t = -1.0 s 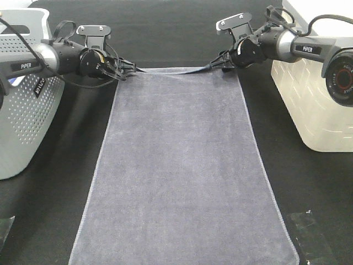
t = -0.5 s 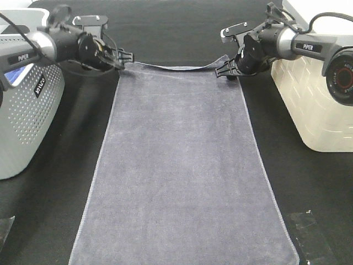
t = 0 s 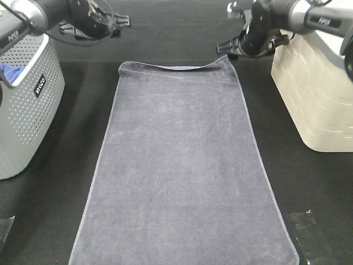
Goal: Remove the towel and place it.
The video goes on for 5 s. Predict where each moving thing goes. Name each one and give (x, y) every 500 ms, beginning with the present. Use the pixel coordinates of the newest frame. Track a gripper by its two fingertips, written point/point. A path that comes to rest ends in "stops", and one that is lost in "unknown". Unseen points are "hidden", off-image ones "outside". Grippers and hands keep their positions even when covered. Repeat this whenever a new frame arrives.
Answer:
left gripper: (118, 36)/(89, 39) (102, 11)/(74, 13) outside outside outside outside outside outside outside outside outside
right gripper: (231, 60)/(255, 57) (222, 35)/(249, 35) outside outside outside outside outside outside outside outside outside

